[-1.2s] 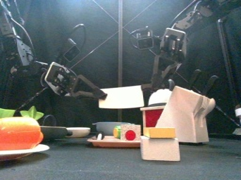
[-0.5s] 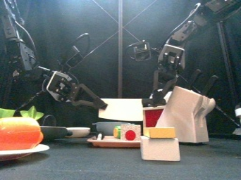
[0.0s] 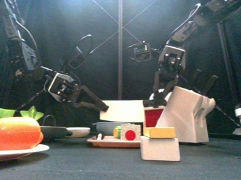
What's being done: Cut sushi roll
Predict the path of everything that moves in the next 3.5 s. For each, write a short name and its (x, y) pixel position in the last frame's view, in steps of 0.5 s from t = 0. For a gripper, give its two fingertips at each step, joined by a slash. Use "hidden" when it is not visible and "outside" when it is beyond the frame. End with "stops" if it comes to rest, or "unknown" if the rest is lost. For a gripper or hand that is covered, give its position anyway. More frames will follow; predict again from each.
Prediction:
toy cleaver with black handle: (127, 110) (128, 113) (128, 113) (128, 115) (128, 118) (128, 122) (127, 126) (127, 129)
knife block with knives: (184, 117) (184, 117) (185, 117) (186, 116) (187, 116) (189, 116) (190, 116) (191, 116)
left gripper: (108, 108)/(107, 109) (109, 110)/(107, 112) (109, 111)/(107, 112) (109, 113)/(107, 114) (109, 115)/(107, 116) (109, 119)/(107, 120) (109, 123)/(107, 123) (108, 125)/(107, 126)
right gripper: (160, 106)/(158, 104) (160, 109)/(158, 107) (161, 109)/(159, 107) (162, 112)/(160, 109) (162, 115)/(160, 112) (162, 120)/(160, 117) (163, 125)/(161, 121) (163, 127)/(161, 124)

